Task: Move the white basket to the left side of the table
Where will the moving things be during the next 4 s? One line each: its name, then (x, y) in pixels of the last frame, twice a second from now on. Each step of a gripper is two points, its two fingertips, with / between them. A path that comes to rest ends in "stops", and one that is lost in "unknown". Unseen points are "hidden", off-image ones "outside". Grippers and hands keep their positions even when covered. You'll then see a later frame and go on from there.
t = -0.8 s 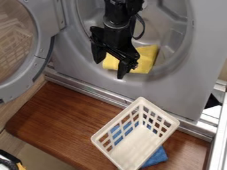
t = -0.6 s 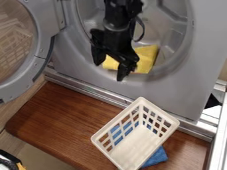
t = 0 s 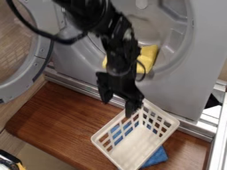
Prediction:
white plastic basket: (135, 135) (135, 135) (140, 135) (137, 134) (119, 128) (99, 121) (78, 115) (76, 116) (73, 117)
black robot gripper: (106, 103)/(128, 117) (106, 121)/(124, 134) (114, 128)/(124, 135) (113, 125)/(119, 131) (97, 119)/(102, 124) (78, 113)/(83, 118) (60, 107)/(64, 112) (55, 107)/(66, 114) (50, 106)/(68, 115)

